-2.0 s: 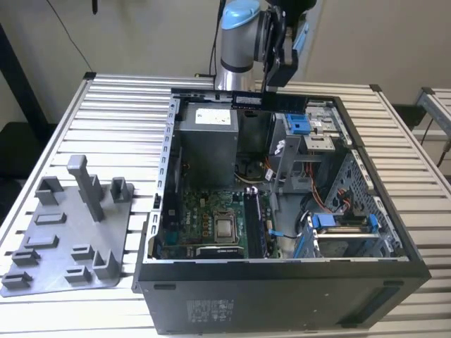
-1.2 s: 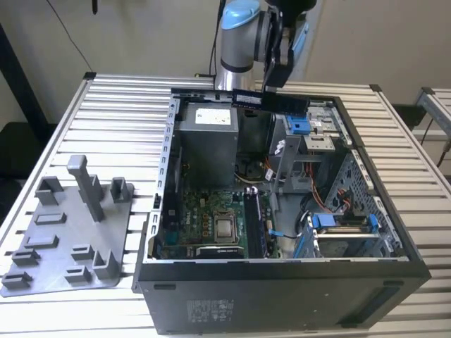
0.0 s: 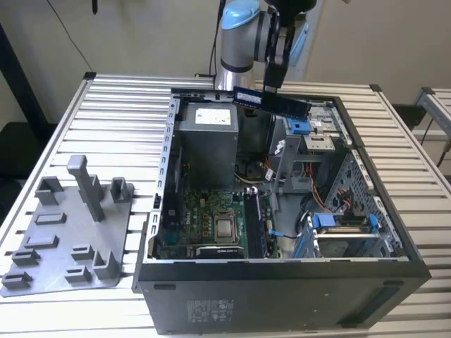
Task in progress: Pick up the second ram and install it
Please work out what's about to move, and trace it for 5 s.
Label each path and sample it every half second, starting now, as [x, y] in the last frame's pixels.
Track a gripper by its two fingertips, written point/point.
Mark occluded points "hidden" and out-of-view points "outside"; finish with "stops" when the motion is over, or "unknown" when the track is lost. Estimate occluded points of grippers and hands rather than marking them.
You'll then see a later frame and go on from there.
RAM stick with white label: [271, 104] [271, 104] [271, 105] [271, 106] [271, 107] [271, 108] [271, 109] [270, 110] stops
black robot gripper: [268, 102]/[270, 98] [268, 103]/[270, 99] [268, 104]/[270, 100] [267, 105]/[270, 101] [267, 106]/[271, 102] [267, 107]/[271, 103] [266, 108]/[271, 104] [266, 108]/[271, 105] stops

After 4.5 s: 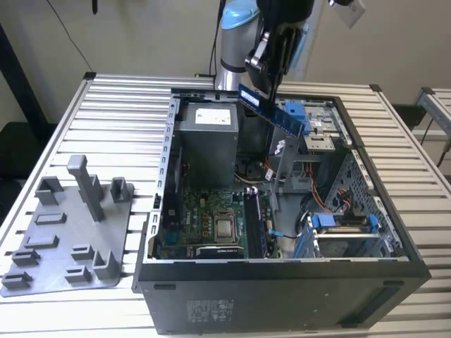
RAM stick with white label: [270, 111] [270, 113] [270, 114] [270, 116] [270, 118] [269, 119] [269, 121] [268, 123] [268, 124] [268, 126] [268, 129]
black robot gripper: [266, 110]/[271, 107] [266, 111]/[271, 109] [266, 113]/[271, 110] [266, 114]/[271, 112] [265, 116]/[270, 114] [265, 118]/[270, 116] [265, 119]/[270, 117] [265, 121]/[270, 119] [265, 122]/[270, 121] [265, 124]/[270, 123] [265, 126]/[270, 125]

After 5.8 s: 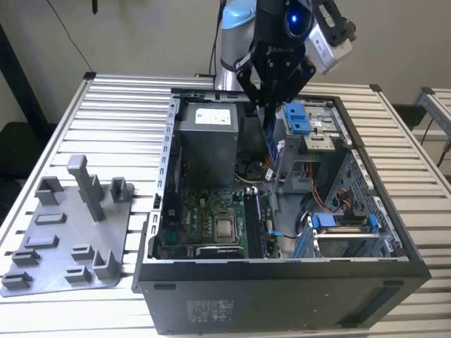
RAM stick with white label: [267, 132] [267, 135] [267, 138] [267, 143] [268, 149] [268, 154] [268, 159] [268, 162] [268, 166] [268, 170] [267, 177]
black robot gripper: [264, 129]/[269, 128] [264, 131]/[269, 131] [264, 134]/[269, 134] [265, 139]/[270, 139] [265, 144]/[270, 144] [266, 150]/[271, 150] [266, 153]/[270, 153] [265, 157]/[270, 157] [265, 161]/[270, 161] [265, 165]/[270, 165] [263, 171]/[268, 171]

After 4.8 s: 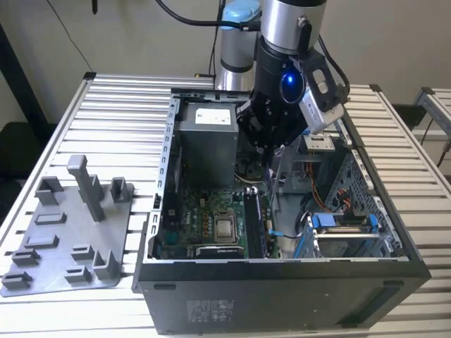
RAM stick with white label: [267, 174] [266, 180] [265, 185] [264, 187] [264, 190] [263, 193] [262, 196] [262, 199] [261, 204] [260, 208] [260, 210]
black robot gripper: [264, 168]/[268, 168] [263, 175]/[267, 175] [262, 179]/[267, 179] [261, 181]/[266, 181] [261, 184]/[266, 184] [260, 186]/[265, 186] [260, 189]/[265, 189] [259, 192]/[264, 192] [258, 196]/[263, 196] [257, 200]/[262, 200] [257, 203]/[262, 203]

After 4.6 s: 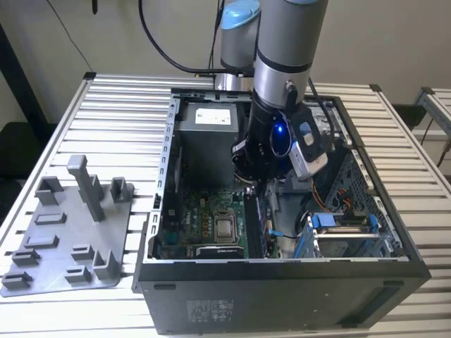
RAM stick with white label: [260, 209] [260, 211] [260, 212] [260, 214] [259, 215] [259, 216] [259, 216] stops
black robot gripper: [257, 201]/[262, 201] [257, 203]/[262, 203] [257, 204]/[261, 204] [256, 206]/[261, 206] [256, 207]/[261, 207] [256, 208]/[261, 208] [256, 209]/[261, 209] stops

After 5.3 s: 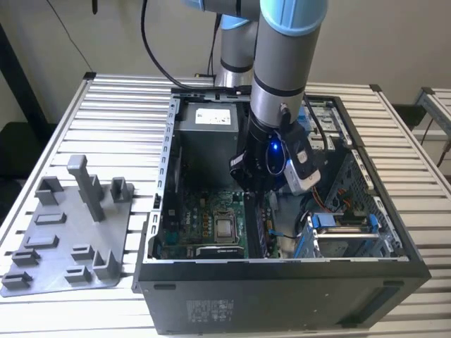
RAM stick with white label: [259, 220] [259, 220] [258, 221] [258, 222] [257, 224] [257, 225] [256, 227] [255, 229] stops
black robot gripper: [255, 213]/[260, 213] [255, 213]/[260, 213] [255, 213]/[260, 213] [254, 214]/[259, 214] [254, 216]/[259, 216] [253, 218]/[258, 218] [253, 220]/[258, 220] [252, 222]/[257, 222] stops

